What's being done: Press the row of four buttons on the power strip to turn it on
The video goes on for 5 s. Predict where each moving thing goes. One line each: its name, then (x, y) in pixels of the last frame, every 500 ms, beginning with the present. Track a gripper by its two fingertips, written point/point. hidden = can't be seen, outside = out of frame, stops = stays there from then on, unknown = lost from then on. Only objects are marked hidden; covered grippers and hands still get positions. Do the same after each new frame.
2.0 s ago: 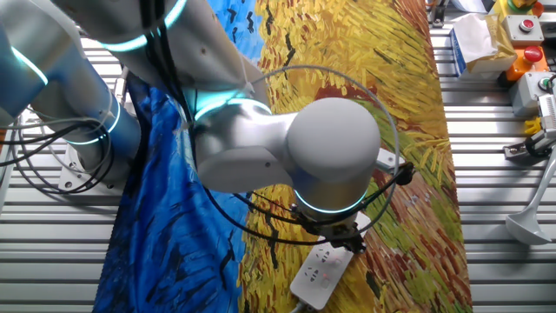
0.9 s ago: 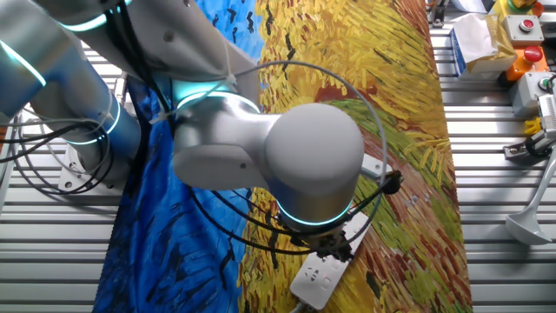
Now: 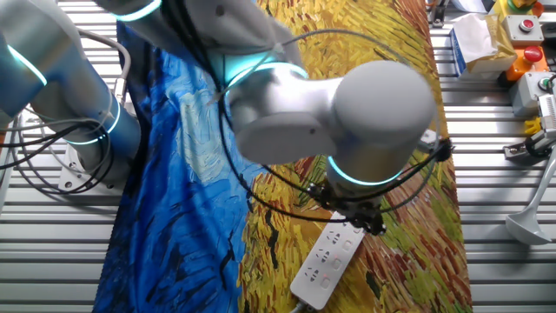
gripper: (322, 202)/(365, 228) (321, 200)/(363, 226) (316, 204)/(357, 230) (316, 204)/(356, 229) (315, 203)/(356, 229) (318, 205)/(354, 227) (319, 207)/(352, 227) (317, 203)/(348, 224) (311, 196)/(344, 219) (311, 199)/(353, 226) (316, 201)/(357, 228)

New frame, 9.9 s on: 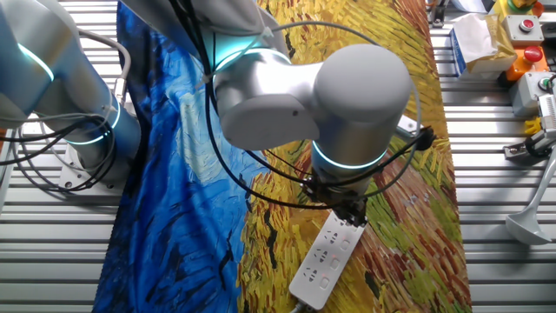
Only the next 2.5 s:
gripper: (314, 199)/(350, 222) (323, 176)/(354, 199) (321, 184)/(353, 206) (317, 190)/(352, 208) (317, 187)/(353, 202) (337, 155)/(370, 172)

